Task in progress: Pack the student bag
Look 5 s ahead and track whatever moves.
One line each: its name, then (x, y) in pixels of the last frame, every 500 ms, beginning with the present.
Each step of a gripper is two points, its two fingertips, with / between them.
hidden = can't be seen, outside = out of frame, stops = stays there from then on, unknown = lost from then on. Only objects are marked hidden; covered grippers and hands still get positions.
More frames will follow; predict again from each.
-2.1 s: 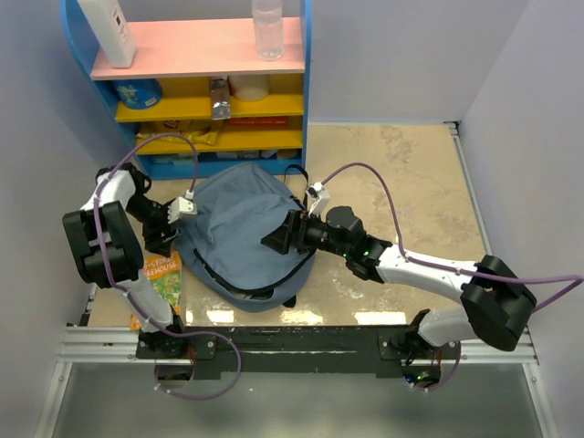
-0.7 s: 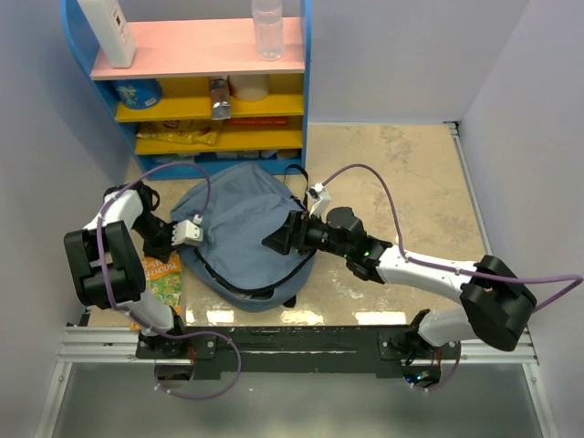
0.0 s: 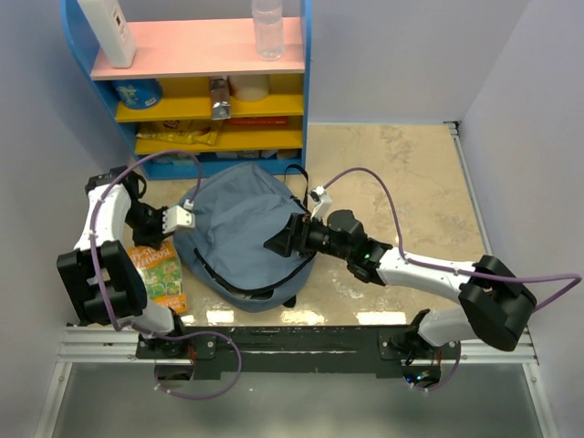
orange and green paperback book: (157, 279) (139, 208) (179, 192) (205, 196) (215, 205) (219, 206) (215, 207) (211, 208) (213, 202) (213, 202) (313, 170)
robot's left gripper: (160, 246)/(160, 247) (131, 177)/(131, 179) (159, 164)/(159, 167) (182, 177)/(183, 179) (189, 183)/(189, 186) (192, 182)/(193, 185) (193, 179)/(193, 182) (190, 177)/(191, 179) (189, 176)/(189, 178) (184, 158)/(192, 188) (221, 188)/(225, 228)
robot's right gripper: (265, 244)/(282, 241) (264, 246)/(280, 243) (267, 241)/(282, 222) (268, 217)/(275, 194) (251, 202)/(250, 201) (250, 202)/(243, 196) (244, 219)/(233, 210) (229, 242)/(223, 211) (211, 223)/(222, 197) (218, 207)/(222, 202) (322, 170)/(329, 170)

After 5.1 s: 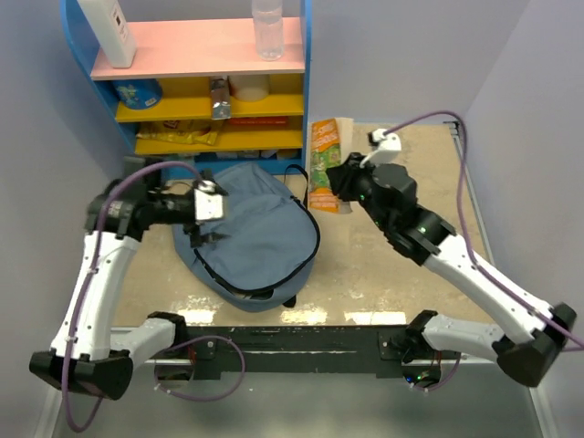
orange and green paperback book: (329, 165) (367, 192) (370, 197) (370, 203) (338, 226) (310, 231) (300, 236) (293, 242) (287, 247) (281, 246) (277, 246)
blue backpack: (245, 236) (245, 236) (245, 236) (244, 236) (252, 236) (256, 235) (258, 236) (260, 238) stops
robot's left gripper: (228, 195)/(230, 234) (278, 246)/(275, 282) (282, 254)/(285, 288) (280, 259)/(280, 259) (271, 199)/(271, 199) (271, 204)/(271, 204) (276, 212)/(276, 212) (288, 218)/(288, 218) (296, 217)/(296, 217) (299, 221)/(299, 221) (301, 220)/(301, 224)
robot's right gripper: (328, 170)/(335, 170) (365, 194)/(372, 195) (369, 200)/(376, 202) (369, 204)/(376, 205) (343, 227)/(349, 228) (311, 233)/(315, 234) (291, 241)/(296, 243) (263, 231)/(268, 233) (293, 239)/(313, 244) (303, 245)/(305, 246) (294, 238)/(308, 240)

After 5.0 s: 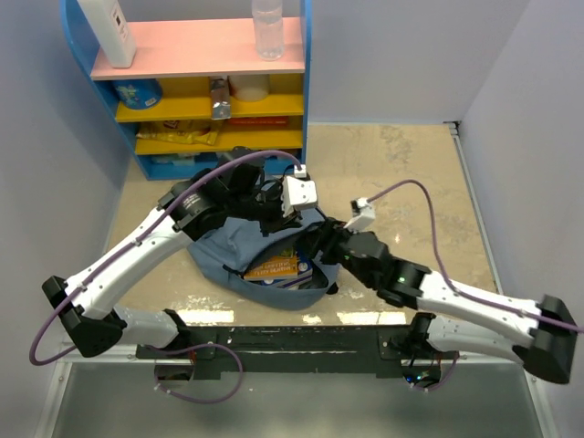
robot's left gripper: (302, 219)/(302, 224) (277, 155)/(288, 189) (170, 178)/(190, 199) (174, 196)/(190, 221) (164, 196)/(182, 217) (159, 195)/(179, 214) (159, 196)/(179, 215) (159, 196)/(179, 216) (174, 212)/(189, 236) (203, 231)/(211, 259) (222, 233)/(225, 263)
robot's right gripper: (296, 237)/(313, 239) (296, 227)/(323, 220) (228, 245)/(248, 227) (269, 283)/(282, 272) (210, 267)/(235, 242) (218, 275)/(231, 260) (221, 273)/(232, 260) (224, 272)/(227, 268) (226, 268)/(226, 268) (236, 266)/(236, 266) (235, 264)/(235, 264)

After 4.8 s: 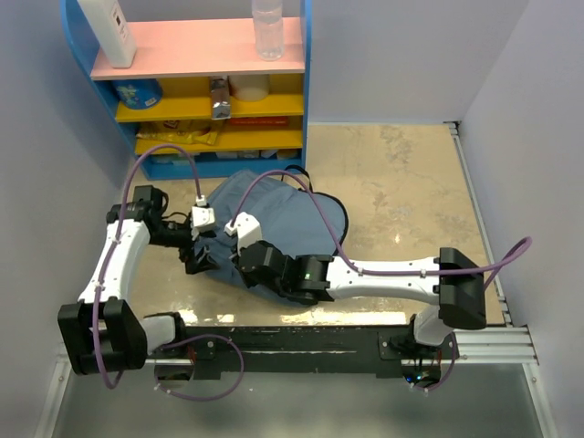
robot's left gripper: (216, 236)/(220, 266) (228, 234)/(230, 266) (232, 243)/(229, 274) (228, 234)/(226, 270) (241, 248)/(236, 281) (244, 258)/(242, 270) (244, 259)/(243, 263) (246, 250)/(245, 253) (238, 234)/(239, 242) (218, 227)/(223, 251) (218, 228)/(222, 255)
robot's right gripper: (237, 262)/(237, 262) (236, 264)/(236, 264) (240, 262)/(240, 262) (240, 263)/(240, 263) (241, 262)/(241, 262) (242, 263)/(242, 263) (265, 262)/(265, 262) (281, 246)/(281, 246) (240, 304)/(259, 285) (224, 286)/(236, 272) (227, 286)/(235, 277)

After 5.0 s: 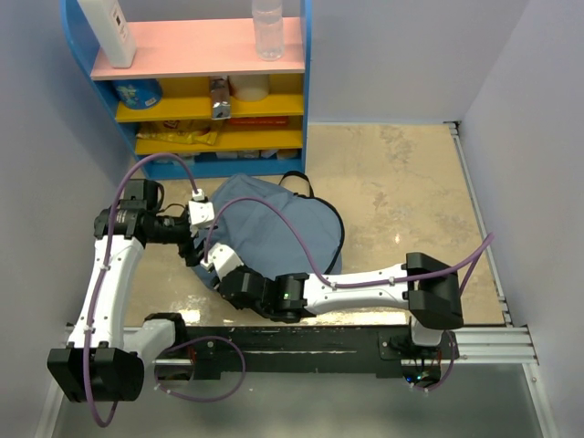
robot's left gripper: (218, 228)/(223, 255) (216, 226)/(221, 254) (215, 222)/(219, 252) (219, 231)/(221, 261) (219, 232)/(221, 263) (218, 232)/(221, 263) (218, 235)/(220, 268) (233, 251)/(229, 283) (250, 262)/(246, 285) (260, 265)/(260, 269) (262, 266)/(261, 267)
robot's right gripper: (227, 286)/(235, 277) (233, 281)/(234, 280) (234, 281)/(234, 281) (234, 269)/(236, 267) (225, 277)/(239, 262) (231, 277)/(239, 269) (239, 275)/(239, 275) (257, 269)/(257, 269) (260, 260)/(260, 260) (263, 258)/(263, 258) (288, 256)/(288, 256)

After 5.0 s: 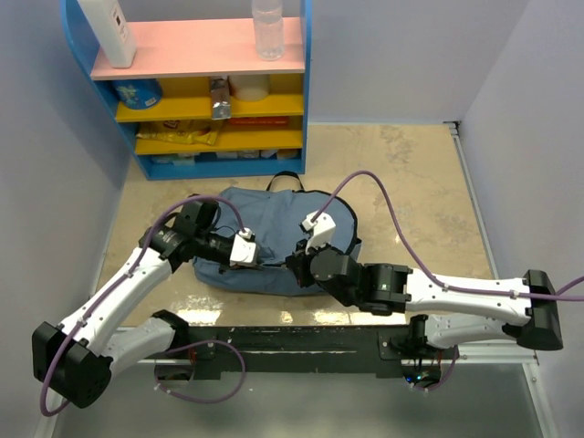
robot's left gripper: (262, 266)/(262, 266) (260, 264)/(259, 265) (250, 256)/(246, 276) (254, 227)/(250, 264) (287, 254)/(274, 286) (285, 275)/(282, 279) (282, 279)/(282, 279) (291, 272)/(291, 272) (294, 267)/(294, 267) (291, 257)/(288, 264) (266, 216)/(265, 235)
robot's right gripper: (290, 256)/(290, 256) (304, 256)/(304, 256) (299, 245)/(299, 245) (269, 235)/(287, 226) (309, 258)/(329, 255) (310, 289)/(326, 286) (312, 288)/(329, 285) (283, 311)/(303, 300) (304, 297)/(329, 282) (306, 287)/(330, 270) (288, 281)/(307, 261)

